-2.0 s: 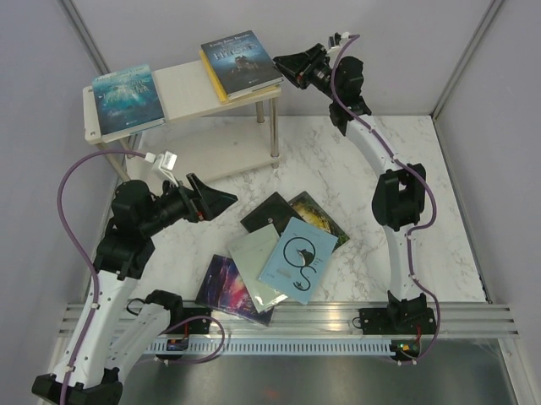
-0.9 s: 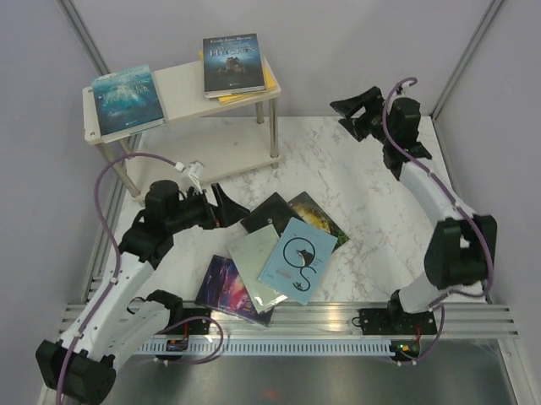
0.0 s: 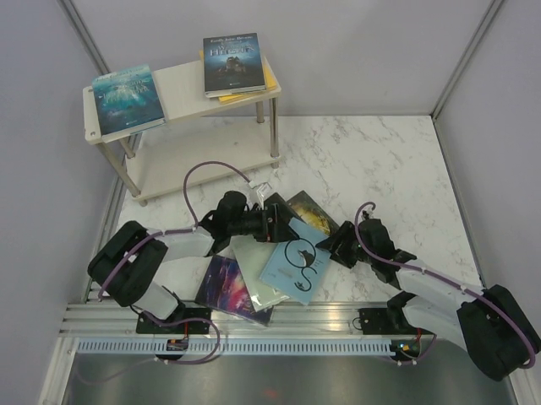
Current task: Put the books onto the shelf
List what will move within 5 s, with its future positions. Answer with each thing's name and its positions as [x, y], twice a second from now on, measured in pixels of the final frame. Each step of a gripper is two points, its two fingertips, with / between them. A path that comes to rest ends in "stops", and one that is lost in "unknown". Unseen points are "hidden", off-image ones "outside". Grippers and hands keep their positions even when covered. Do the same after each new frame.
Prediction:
light blue book: [298, 260] [291, 257] [288, 261] [287, 245] [285, 228] [286, 221] [285, 215] [271, 180] [248, 106] [235, 58] [242, 52]
robot's left gripper: [285, 237]/[299, 238] [292, 235]/[302, 234] [292, 248]/[293, 248] [286, 235]/[287, 235] [284, 214]/[285, 214] [282, 205]/[283, 205] [279, 199]/[280, 198] [253, 180]/[269, 174] [202, 194]/[224, 188] [197, 222]/[221, 215] [197, 223]/[221, 217]
robot's right gripper: [316, 246]/[326, 255] [315, 243]/[318, 246] [315, 243]/[317, 245] [310, 238]/[318, 245] [306, 241]/[308, 243] [305, 241]/[305, 242] [304, 238]/[304, 238] [295, 205]/[295, 205] [278, 135]/[278, 135] [252, 64]/[253, 65] [260, 46]/[262, 65]

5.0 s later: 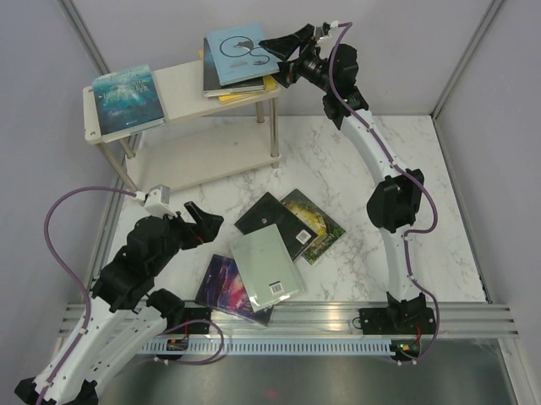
pale green book: [266, 267] [266, 267] [266, 267] [266, 267] [266, 267] [266, 267] [266, 267] [266, 267] [267, 267] [272, 265] [276, 263]
robot's left gripper: [197, 223]/[221, 217] [197, 224]/[221, 217] [198, 225]/[222, 218] [198, 225]/[222, 218] [198, 225]/[223, 218] [199, 225]/[223, 218] [208, 234]/[232, 226] [231, 258]/[250, 248] [240, 253]/[256, 244] [244, 251]/[259, 242] [263, 245]/[281, 241]
robot's right gripper: [261, 45]/[263, 65] [273, 53]/[278, 72] [287, 59]/[287, 61] [284, 57]/[284, 58] [270, 57]/[269, 58] [266, 58]/[265, 59] [340, 62]/[337, 74] [313, 189]/[326, 202] [298, 252]/[314, 262] [278, 268]/[284, 273] [274, 267]/[280, 272]

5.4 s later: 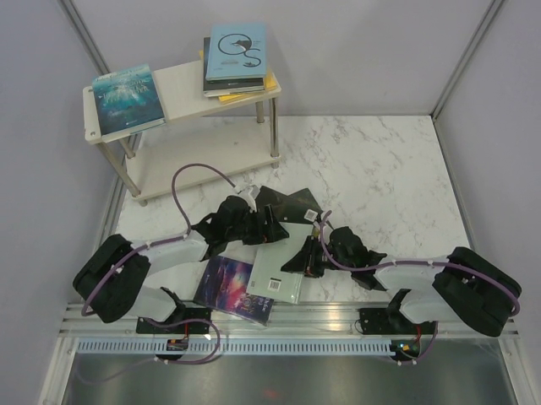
pale green book: [281, 262] [279, 255] [277, 249] [276, 244] [277, 243] [277, 242] [277, 241] [276, 239] [275, 237] [269, 228] [252, 189]
robot's left gripper: [268, 237]/[287, 235] [250, 229]/[275, 236] [265, 244]/[291, 260] [266, 248]/[291, 265] [281, 262]/[308, 280] [269, 261]/[293, 274] [280, 257]/[285, 259] [274, 253]/[279, 255] [268, 251]/[274, 253] [253, 228]/[259, 230] [236, 194]/[242, 195]
robot's right gripper: [282, 269]/[285, 271] [276, 257]/[280, 258] [275, 251]/[279, 252] [276, 251]/[280, 252] [275, 248]/[279, 249] [278, 248]/[282, 249] [279, 249]/[283, 251] [273, 235]/[294, 243] [304, 189]/[326, 198] [311, 200]/[332, 207] [309, 207]/[328, 214]

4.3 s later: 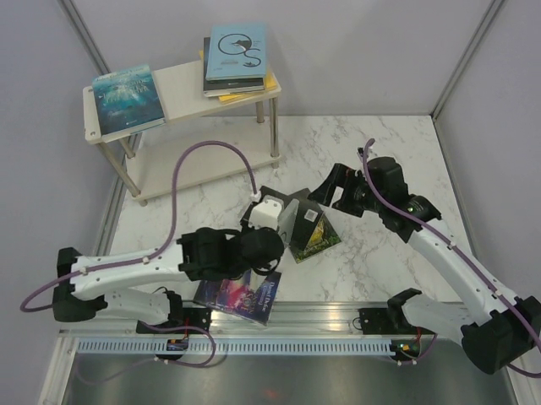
pale green book: [275, 241] [258, 202] [235, 154] [201, 110] [151, 100] [114, 103] [111, 100] [118, 94] [119, 100] stops
robot's left gripper: [265, 243]/[272, 246] [248, 209]/[254, 211] [225, 155]/[231, 155] [185, 107]/[191, 106] [127, 101]/[131, 96] [93, 115]/[92, 109] [94, 110]/[92, 105] [100, 103]/[97, 86] [91, 115]/[97, 84] [78, 114]/[94, 85] [79, 114]/[106, 89]
robot's right gripper: [310, 196]/[332, 204] [310, 205]/[330, 212] [308, 209]/[324, 215] [309, 213]/[324, 217] [309, 219]/[324, 224] [307, 224]/[322, 230] [303, 221]/[317, 227] stops

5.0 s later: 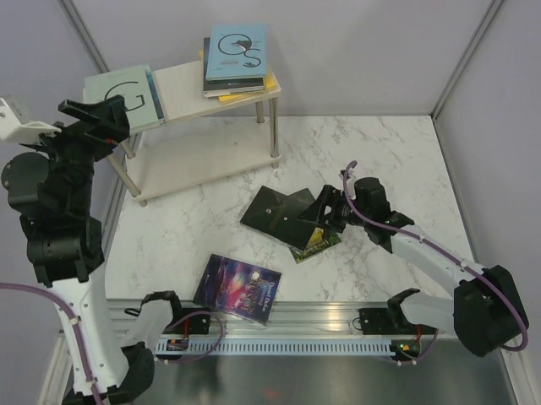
black moon-cover book: [281, 218] [281, 218] [282, 218] [284, 219] [289, 221] [283, 228] [282, 228] [285, 228] [283, 230] [276, 226] [278, 227]
green and yellow book: [305, 225] [305, 225] [305, 225] [305, 225] [305, 225] [305, 225] [305, 225] [308, 226] [312, 228] stops
robot's left gripper: [92, 114]/[120, 94] [243, 213]/[270, 209] [252, 241]/[277, 235] [262, 230]/[275, 224] [267, 221]/[278, 216] [264, 234]/[290, 237] [288, 246]/[314, 258] [287, 241]/[305, 249] [284, 246]/[294, 248] [273, 235]/[281, 236] [270, 240]/[272, 241]
robot's right gripper: [299, 217]/[313, 223] [290, 190]/[307, 197] [284, 194]/[300, 199] [287, 201]/[297, 205] [293, 219]/[294, 221] [286, 227]/[289, 229] [286, 227]/[288, 229] [288, 230]/[291, 231] [288, 238]/[291, 241] [288, 222]/[306, 232] [295, 221]/[315, 229]

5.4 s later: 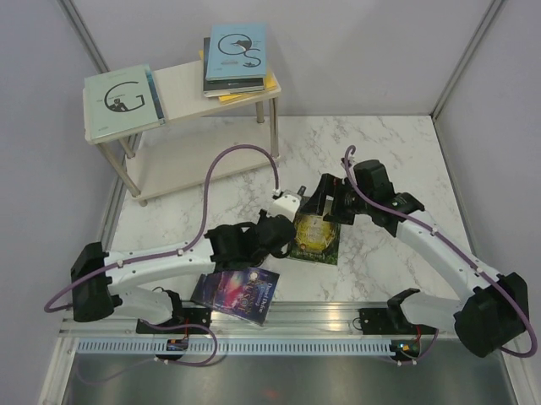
black moon-cover book: [280, 228] [279, 228] [275, 217] [269, 198] [259, 167] [225, 120] [156, 87] [121, 87] [113, 98] [112, 95] [115, 93]
robot's left gripper: [278, 229]/[280, 230] [264, 219]/[267, 220] [260, 221]/[262, 221] [244, 199]/[246, 198] [231, 173]/[232, 172] [191, 131]/[191, 130] [123, 108]/[122, 106] [77, 96]/[76, 94] [82, 115]/[81, 113] [82, 112]/[82, 110] [83, 116]/[80, 99]
robot's right gripper: [302, 210]/[323, 217] [322, 199]/[345, 208] [315, 233]/[331, 246] [323, 220]/[330, 233] [325, 221]/[332, 235] [326, 224]/[334, 238] [326, 227]/[335, 240] [325, 231]/[335, 244] stops

